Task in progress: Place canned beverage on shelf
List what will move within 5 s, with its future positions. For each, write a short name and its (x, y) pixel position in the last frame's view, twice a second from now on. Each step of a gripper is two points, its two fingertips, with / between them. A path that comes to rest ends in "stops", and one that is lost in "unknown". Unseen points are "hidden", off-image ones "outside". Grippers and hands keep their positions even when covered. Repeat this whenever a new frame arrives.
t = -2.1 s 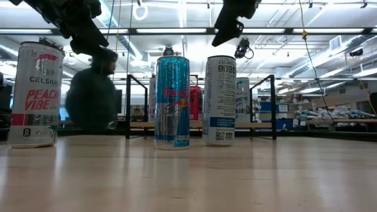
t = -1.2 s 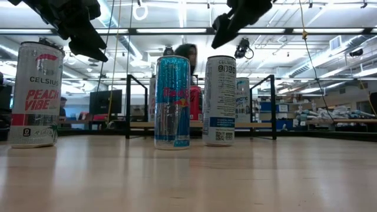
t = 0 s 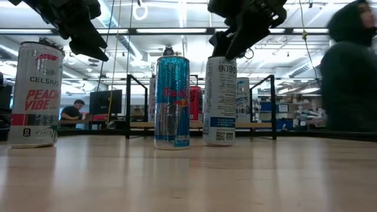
white and blue Celsius can: (220, 101) (219, 101) (216, 94) (221, 83) (234, 85) (240, 88) (243, 92) (244, 95) stops
robot's right gripper: (229, 58)/(213, 68) (223, 70)/(213, 77) (213, 69)/(216, 75) (221, 61)/(232, 63) (229, 66)/(245, 67) (237, 71)/(254, 71) (234, 75)/(252, 75) (235, 77)/(253, 78) (235, 76)/(253, 77) (238, 58)/(255, 62) (239, 67)/(253, 69)

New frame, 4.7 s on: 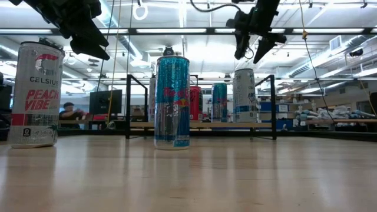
robot's right gripper: (238, 60)/(254, 64) (241, 66)/(254, 68) (250, 69)/(258, 69) (254, 71)/(257, 71) (251, 71)/(254, 71) (250, 67)/(254, 67) (223, 67)/(226, 68) (223, 75)/(223, 75) (231, 81)/(231, 81) (237, 82)/(237, 82) (223, 64)/(223, 64)

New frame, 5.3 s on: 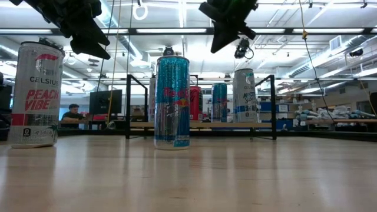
blue Red Bull can: (173, 102) (173, 102) (173, 102) (173, 102) (173, 102) (173, 102) (173, 102) (173, 102) (176, 97) (187, 83) (213, 59)
robot's left gripper: (110, 58)/(109, 44) (110, 58)/(109, 44) (110, 58)/(110, 44) (111, 56)/(111, 42) (111, 56)/(111, 42) (112, 55)/(112, 41) (114, 53)/(113, 40) stops
robot's right gripper: (213, 53)/(213, 53) (200, 46)/(201, 47) (186, 19)/(190, 28) outside/(184, 15) outside/(181, 20) (178, 42)/(176, 61) (173, 60)/(172, 74) (175, 64)/(173, 79) (171, 66)/(170, 77) (183, 45)/(183, 55) (211, 36)/(213, 41)

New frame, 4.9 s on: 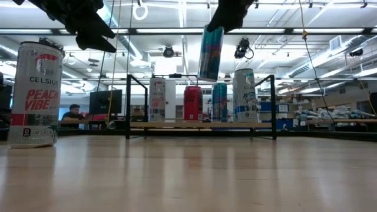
blue Red Bull can: (211, 54) (220, 83) (221, 95) (222, 98) stops
robot's left gripper: (116, 51)/(115, 37) (116, 51)/(115, 37) (116, 51)/(115, 37) (116, 51)/(115, 37) (116, 51)/(115, 37) (116, 51)/(115, 37) (117, 50)/(116, 36) (122, 43)/(121, 28) (122, 38)/(120, 17) (123, 37)/(120, 17) (125, 36)/(123, 17)
robot's right gripper: (208, 32)/(211, 38) (214, 63)/(217, 68) (215, 77)/(218, 80) (216, 80)/(220, 83) (215, 80)/(220, 83) (210, 65)/(215, 69) (199, 41)/(201, 52) (185, 12)/(185, 30) stops

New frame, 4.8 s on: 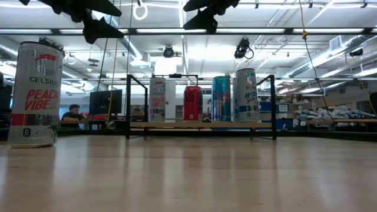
robot's left gripper: (124, 36)/(121, 15) (125, 36)/(123, 16) (122, 39)/(122, 16) (122, 39)/(122, 16) (123, 37)/(124, 13) (130, 30)/(131, 8) (131, 11)/outside (110, 4)/outside (57, 18)/outside outside outside

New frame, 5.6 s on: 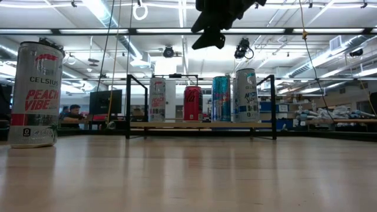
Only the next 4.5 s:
robot's right gripper: (193, 31)/(193, 48) (189, 29)/(190, 46) (189, 29)/(190, 46) (189, 29)/(190, 45) (183, 22)/(184, 39) (176, 14)/(178, 31) (173, 8)/(174, 25) stops

